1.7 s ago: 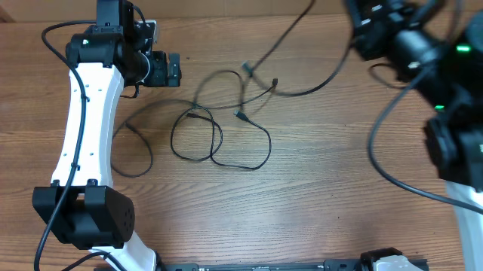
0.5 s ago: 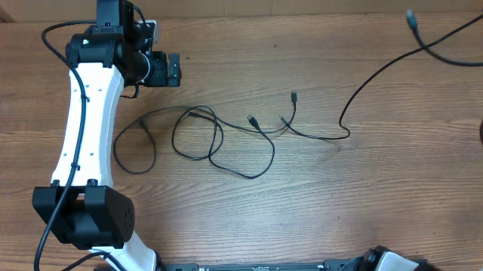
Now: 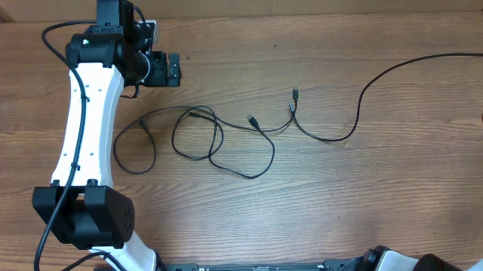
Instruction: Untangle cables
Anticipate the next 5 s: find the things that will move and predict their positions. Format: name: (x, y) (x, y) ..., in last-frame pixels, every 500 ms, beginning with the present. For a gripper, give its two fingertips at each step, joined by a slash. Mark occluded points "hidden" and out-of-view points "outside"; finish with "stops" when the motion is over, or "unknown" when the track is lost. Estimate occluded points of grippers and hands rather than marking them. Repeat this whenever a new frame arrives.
long black cable: (374, 96) hidden hidden hidden (478, 127) (478, 132) stops
robot's right gripper: outside outside outside outside outside outside (417, 70)/(443, 93) (303, 93)/(332, 98) (251, 141)/(277, 131) (225, 176)/(241, 153) (228, 174)/(235, 164)

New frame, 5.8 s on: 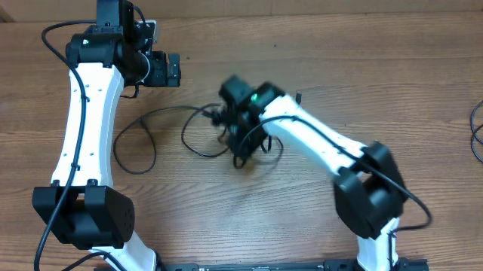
looped black USB cable: (230, 137) (360, 64) (462, 17) (454, 72) (441, 87) (429, 95) (424, 98) stops
robot's right gripper: (240, 154)/(240, 154) (321, 0)/(321, 0) outside outside (480, 43)/outside (442, 43)/(473, 61) (346, 62)/(369, 62) (270, 110)/(285, 89) (265, 151)/(276, 128) (270, 144)/(273, 137) (276, 139)/(276, 139)

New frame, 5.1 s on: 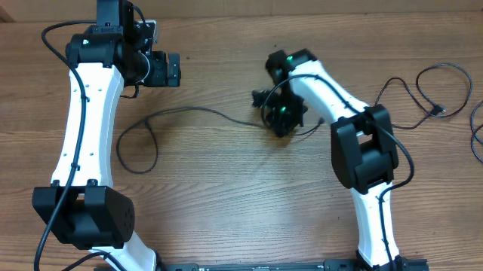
thin black USB cable: (209, 134) (279, 88) (349, 41) (476, 120) (473, 144) (462, 142) (455, 136) (448, 130) (445, 132) (444, 138) (444, 139)
robot's right gripper: (282, 134)/(282, 134) (346, 55)/(346, 55) outside outside outside outside outside outside (447, 138)/(480, 160) (397, 102)/(425, 118) (335, 96)/(364, 99)

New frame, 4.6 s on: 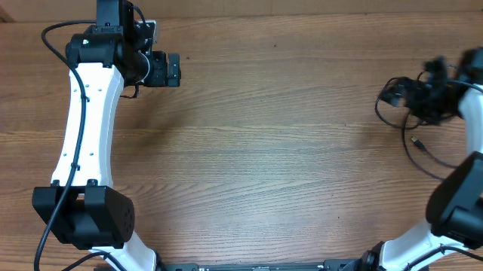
robot's left gripper: (143, 77)/(181, 75) (143, 77)/(181, 75) (143, 77)/(181, 75) (141, 78)/(179, 76) (126, 32)/(170, 33) (106, 60)/(159, 66) (104, 120)/(156, 124) (101, 148)/(150, 145) (120, 158)/(162, 155) (126, 159)/(168, 158) (127, 159)/(168, 158)
robot's right gripper: (380, 98)/(408, 110) (331, 97)/(361, 99) stops

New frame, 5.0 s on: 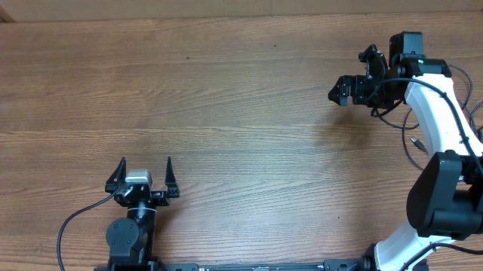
robot's right gripper: (331, 98)/(361, 100) (331, 98)/(361, 99) (331, 98)/(361, 100) (331, 98)/(361, 100) (347, 70)/(384, 66) (362, 54)/(409, 39) (346, 122)/(390, 107) (339, 148)/(380, 134) (334, 160)/(372, 148) (338, 159)/(377, 147) (355, 151)/(394, 150)

